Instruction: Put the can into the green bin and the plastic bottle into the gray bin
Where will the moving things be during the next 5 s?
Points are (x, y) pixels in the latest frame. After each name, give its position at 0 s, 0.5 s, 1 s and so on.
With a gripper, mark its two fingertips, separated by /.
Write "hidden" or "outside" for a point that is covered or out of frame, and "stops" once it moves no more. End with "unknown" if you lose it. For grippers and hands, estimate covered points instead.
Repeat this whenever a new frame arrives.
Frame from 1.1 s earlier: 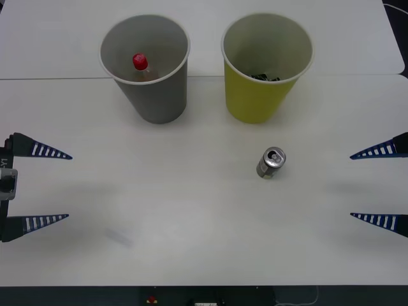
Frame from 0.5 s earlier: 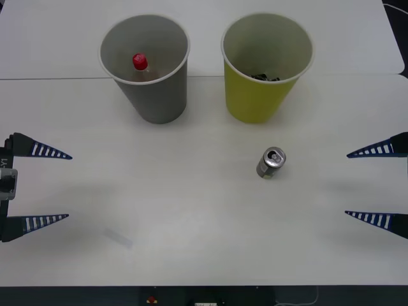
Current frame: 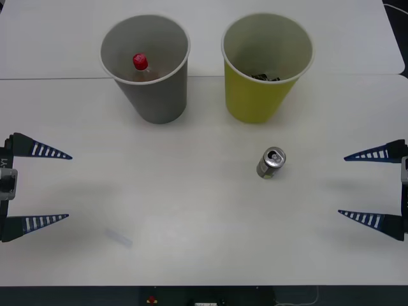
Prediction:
black Pepsi can: (271, 163) (271, 163) (271, 163) (271, 163) (271, 163) (271, 163) (270, 165) (270, 168) (277, 168) (287, 167) (302, 161)
robot's right gripper: (342, 209)/(347, 161) (326, 206)/(335, 161) (310, 200)/(324, 160) (288, 191)/(304, 157) (266, 183)/(283, 152) (253, 177)/(271, 147) (255, 171)/(266, 153) (258, 163)/(260, 161) (264, 164)/(265, 162) (273, 163)/(274, 161) (286, 154)/(287, 152)

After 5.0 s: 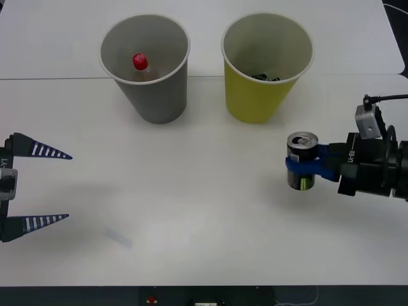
black Pepsi can: (302, 161) (321, 133) (338, 79) (325, 36) (308, 22) (288, 22) (271, 32) (257, 51) (252, 57) stops
robot's right gripper: (286, 154)/(287, 152) (302, 124)/(303, 123) (318, 68)/(319, 67) (311, 25)/(313, 24) (288, 5)/(290, 5) (272, 5)/(278, 3) (257, 10)/outside (261, 15)/outside (278, 60)/(301, 30) (298, 118)/(315, 72) (320, 163)/(331, 112)

